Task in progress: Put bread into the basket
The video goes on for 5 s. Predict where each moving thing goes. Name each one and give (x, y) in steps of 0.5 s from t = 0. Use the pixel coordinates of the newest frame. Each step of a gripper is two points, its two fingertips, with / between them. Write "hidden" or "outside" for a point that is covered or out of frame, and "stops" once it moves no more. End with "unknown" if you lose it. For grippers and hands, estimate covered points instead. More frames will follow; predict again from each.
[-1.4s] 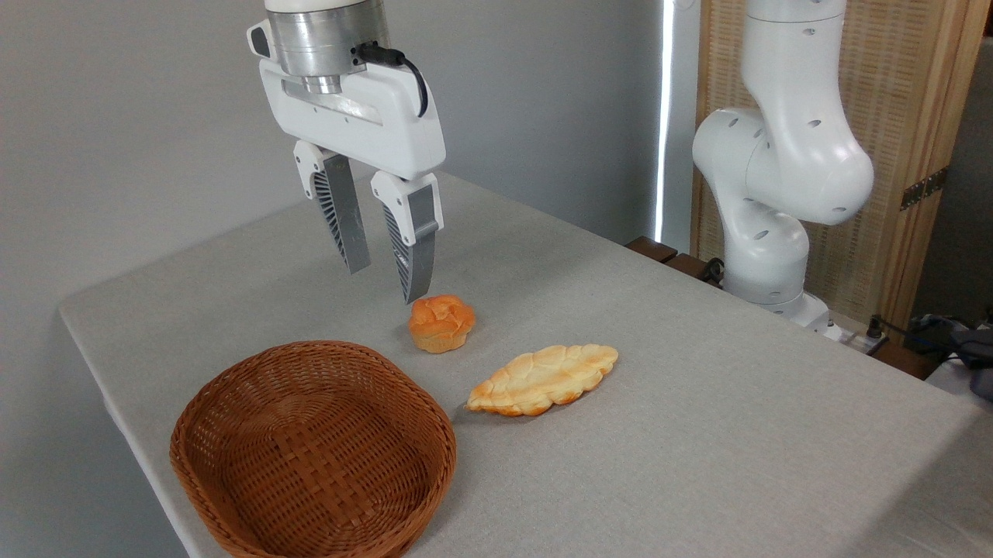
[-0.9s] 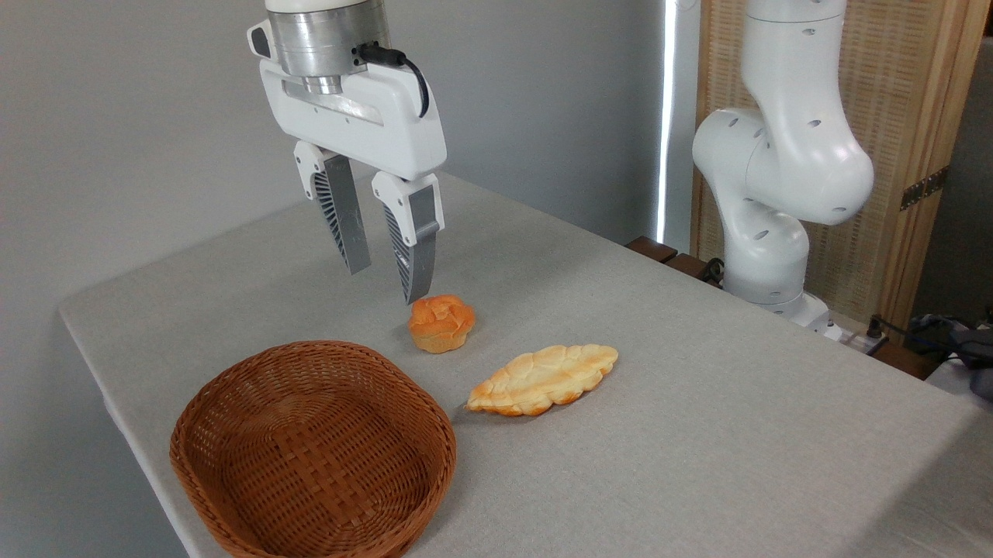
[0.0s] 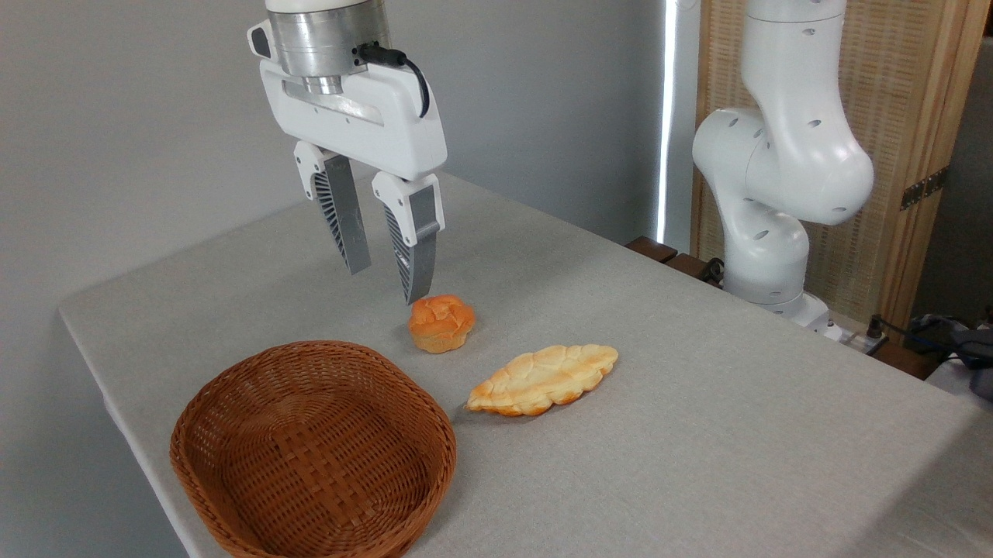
round orange bread bun: (441, 322) (441, 322) (441, 322) (441, 322) (441, 322) (441, 322) (441, 322) (441, 322) (441, 319) (441, 321) (432, 302)
robot gripper: (360, 270)/(417, 299) (362, 271)/(419, 301) (362, 273)/(420, 302) (363, 274)/(420, 303) (398, 266)/(448, 296) (436, 271)/(450, 301) (436, 291)/(445, 322) (439, 303)/(444, 334) (441, 305)/(444, 337) (441, 311)/(443, 333) (434, 293)/(434, 309)

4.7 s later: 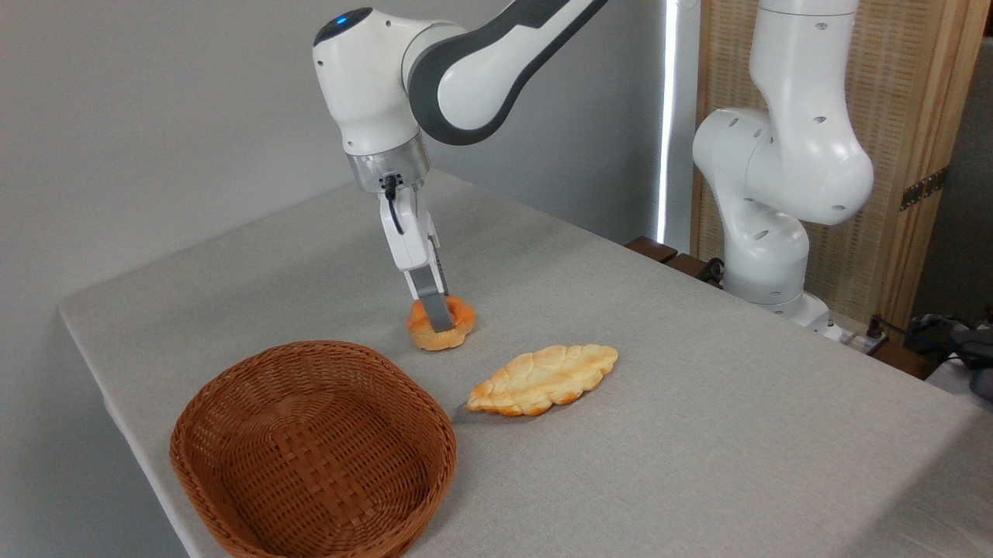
round orange bread bun: (441, 322) (427, 288) (309, 319) (265, 392) (268, 439) (271, 457) stops
robot gripper: (441, 315)/(442, 330) (430, 279)/(428, 295) (313, 307)/(321, 324) (268, 377)/(277, 398) (264, 394)/(274, 424) (285, 362)/(305, 398) (322, 314)/(354, 352) (353, 273)/(396, 311) (364, 257)/(405, 292) (371, 254)/(416, 288) (377, 254)/(428, 288)

